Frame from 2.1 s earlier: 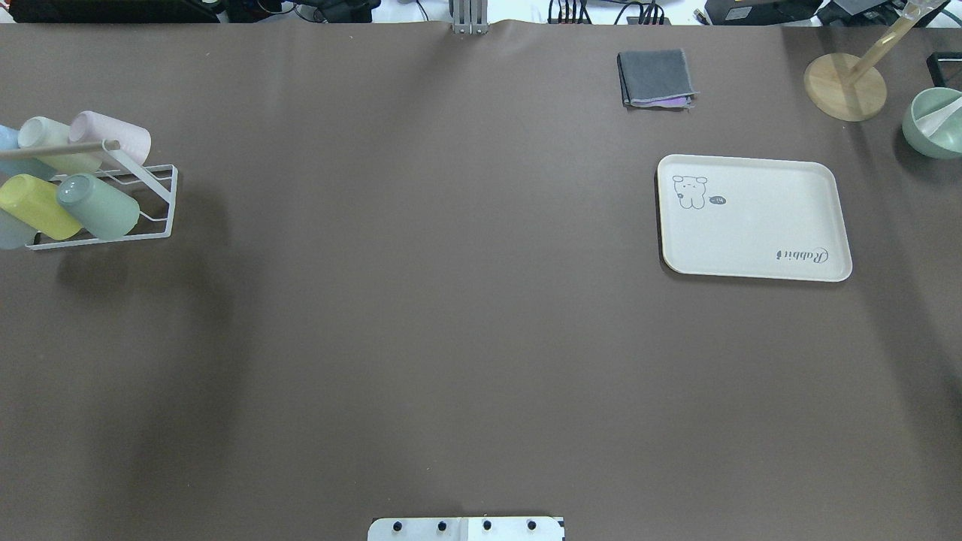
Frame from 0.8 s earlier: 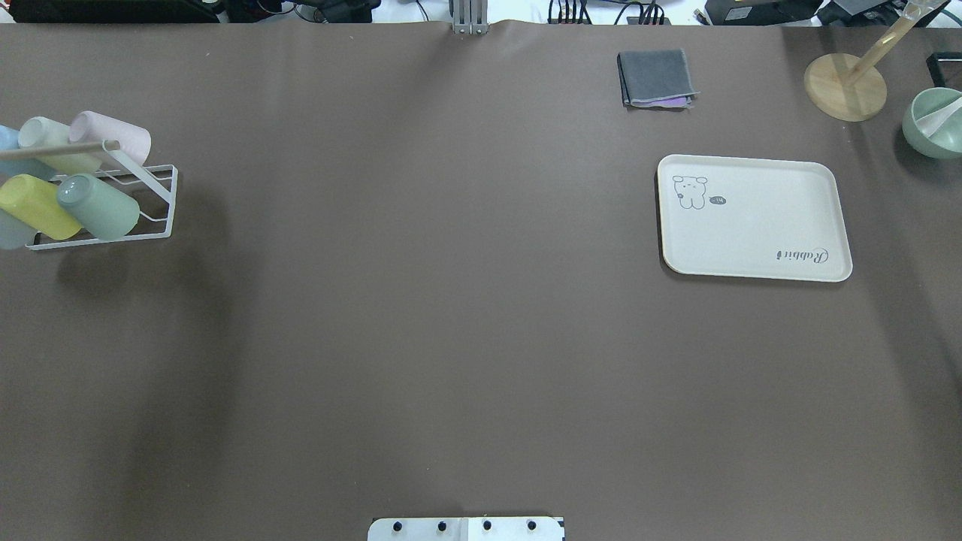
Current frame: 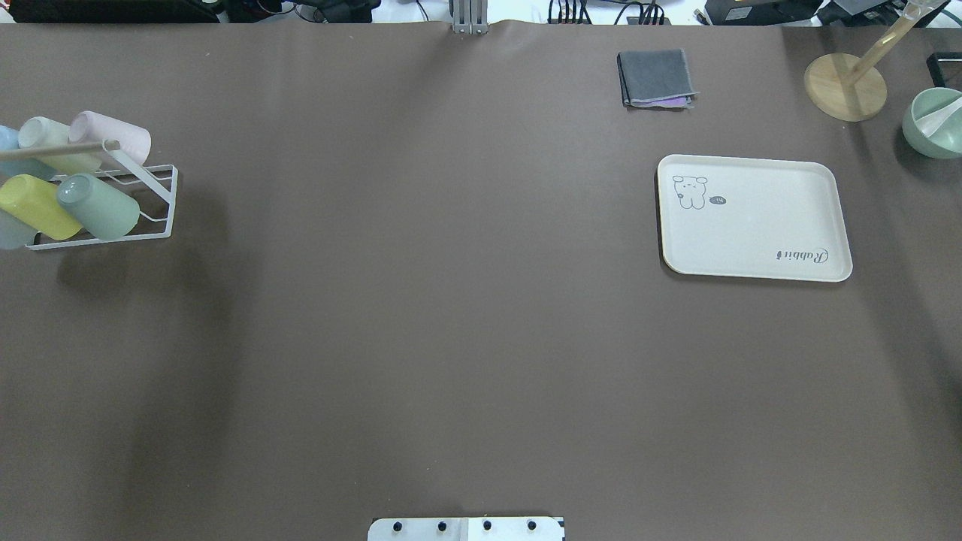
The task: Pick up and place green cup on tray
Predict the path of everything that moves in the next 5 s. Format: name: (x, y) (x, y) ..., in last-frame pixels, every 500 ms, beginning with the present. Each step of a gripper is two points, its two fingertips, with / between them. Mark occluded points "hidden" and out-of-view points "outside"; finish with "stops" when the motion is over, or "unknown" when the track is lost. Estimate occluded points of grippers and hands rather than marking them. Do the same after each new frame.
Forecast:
robot's right gripper: outside outside outside outside (946, 165)/outside (877, 172)/(924, 182) (830, 177)/(874, 188) (814, 191)/(856, 201) (826, 215)/(859, 221) (825, 218)/(841, 221) (820, 221)/(836, 224)

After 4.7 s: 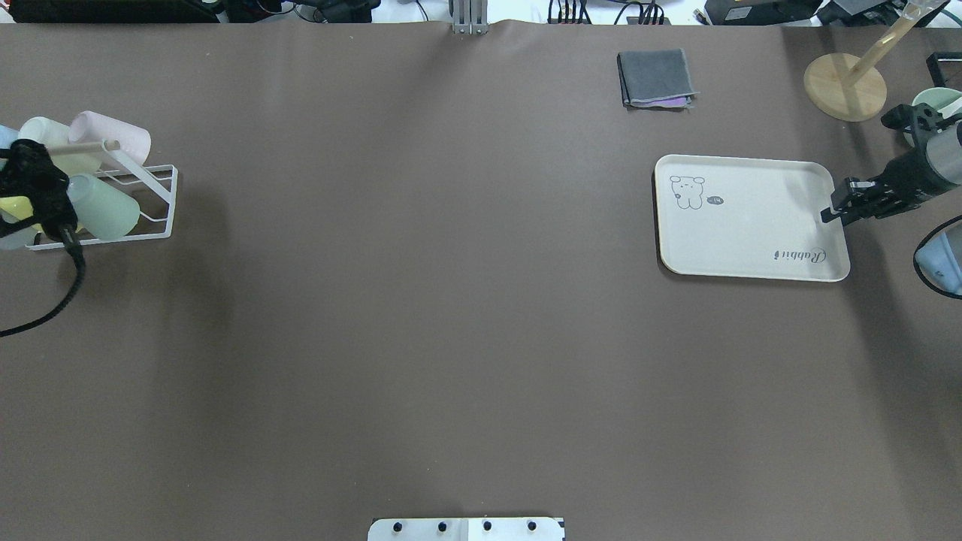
white rectangular tray: (750, 218) (746, 217) (743, 216) (733, 210) (679, 187) (576, 187) (488, 222) (465, 238) (469, 242) stops
robot's left gripper: outside (37, 245)/(37, 328) (140, 248)/(127, 322) (160, 249)/(134, 316) (178, 256)/(142, 315) (195, 257)/(152, 309) (194, 238)/(146, 283) (164, 210)/(112, 250) (162, 209)/(109, 247) (189, 210)/(135, 247) (175, 217)/(118, 251)
robot's right gripper: (821, 219)/(837, 222) (821, 222)/(835, 225) (826, 224)/(829, 225) (821, 221)/(823, 221) (777, 187)/(779, 188) (677, 185)/(679, 185) (572, 218)/(575, 218) (544, 231)/(546, 231) (553, 236)/(555, 236) (561, 238)/(575, 238) (610, 182)/(659, 186)

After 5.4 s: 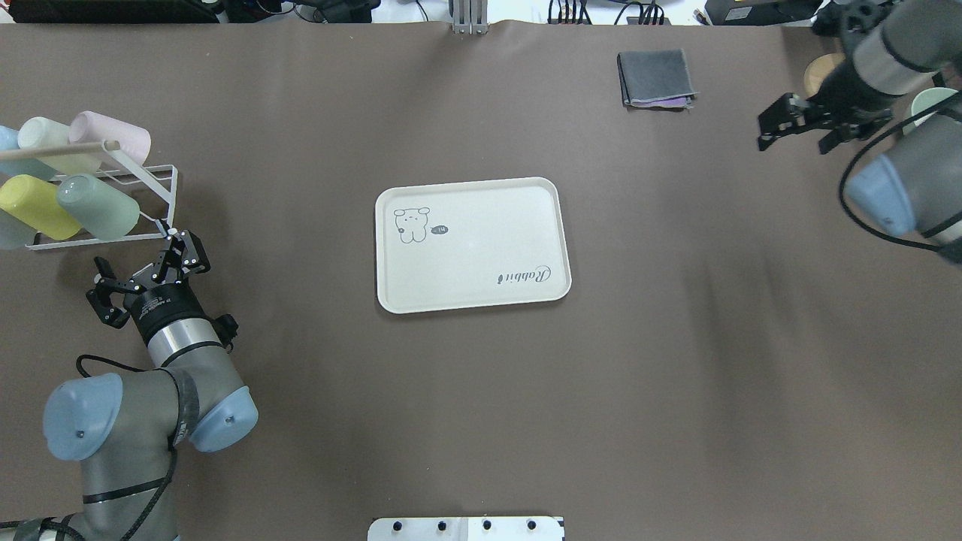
green cup: (98, 206) (98, 206) (98, 206) (98, 206) (98, 206) (97, 206) (96, 206) (94, 206) (88, 206) (81, 206) (75, 206)
robot's left gripper: (159, 222)/(102, 257) (144, 229)/(88, 263) (129, 219)/(73, 255) (125, 214)/(73, 250) (119, 202)/(67, 239) (121, 191)/(68, 227) (123, 189)/(70, 224) (120, 183)/(66, 218) (112, 179)/(69, 209) (108, 181)/(69, 207) (92, 185)/(52, 211)
robot's right gripper: (762, 149)/(818, 151) outside outside outside outside outside outside outside outside outside outside

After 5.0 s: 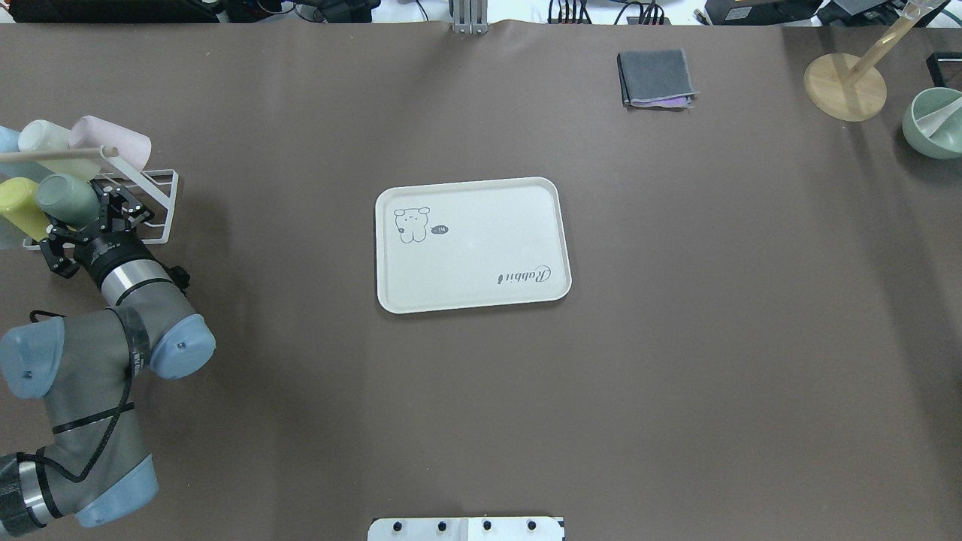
green cup: (75, 206) (73, 202) (72, 197) (69, 192) (61, 185) (54, 178) (66, 175) (100, 176) (158, 207) (245, 233) (333, 258)
robot's left gripper: (94, 184)/(53, 211) (91, 182)/(49, 207) (95, 176)/(51, 201) (90, 172)/(45, 198) (73, 168)/(28, 194) (68, 159)/(22, 184) (90, 150)/(47, 175) (122, 152)/(88, 181) (169, 179)/(151, 214) (249, 210)/(244, 249) (363, 221)/(364, 266)

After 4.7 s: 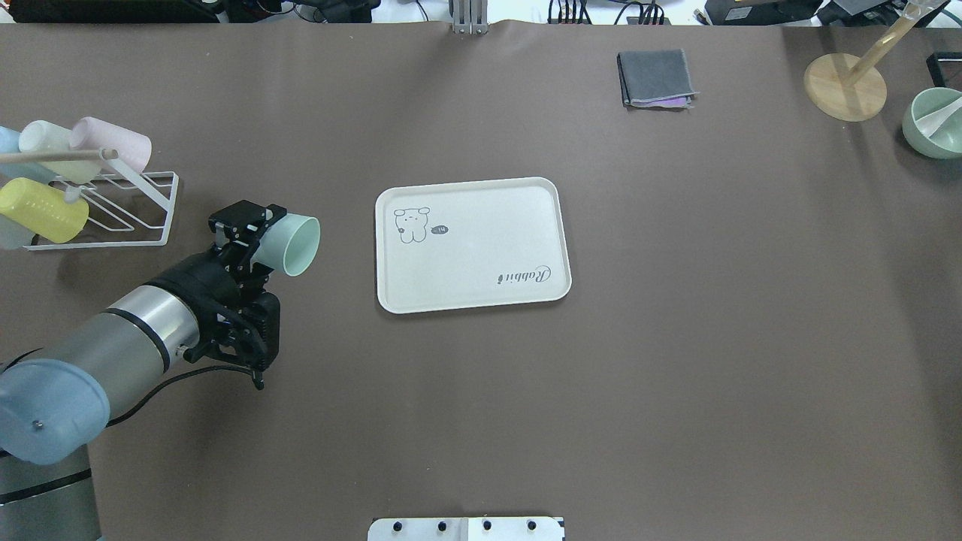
green cup: (281, 242) (364, 268) (447, 294) (490, 295) (495, 274) (500, 253) (499, 236) (492, 224) (486, 212) (481, 207) (479, 208)
robot's left gripper: (286, 211)/(284, 252) (403, 237)/(406, 283) (475, 272)/(487, 318) (477, 289)/(493, 333) (472, 290)/(490, 333) (492, 260)/(512, 301) (488, 195)/(509, 233) (482, 185)/(503, 222) (479, 190)/(500, 225) (474, 194)/(496, 228) (472, 195)/(494, 229)

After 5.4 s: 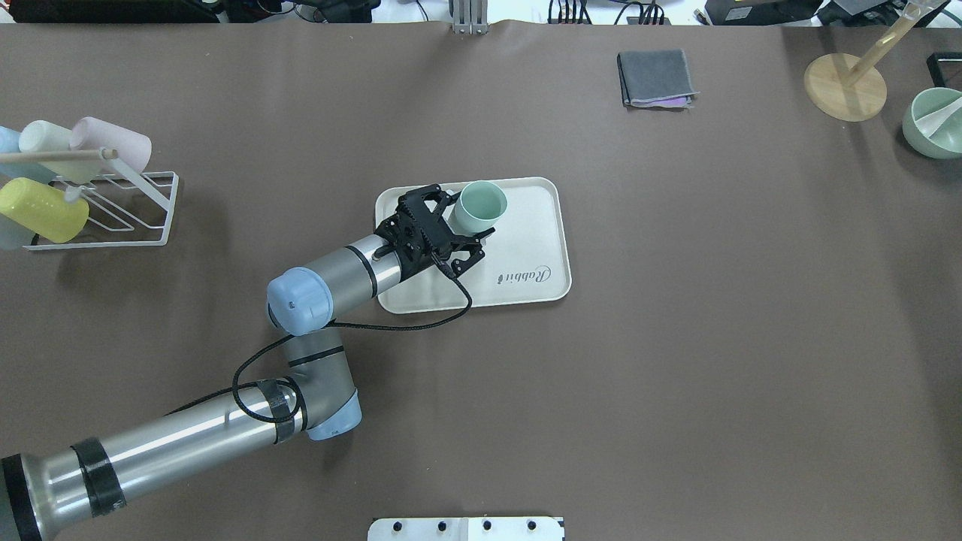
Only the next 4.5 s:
robot's left gripper: (470, 197)/(492, 230) (477, 197)/(500, 231) (480, 197)/(505, 235) (479, 197)/(505, 237) (480, 192)/(511, 238) (527, 151)/(565, 195) (550, 54)/(596, 100) outside/(551, 38) outside/(407, 39) (176, 44)/(228, 74)

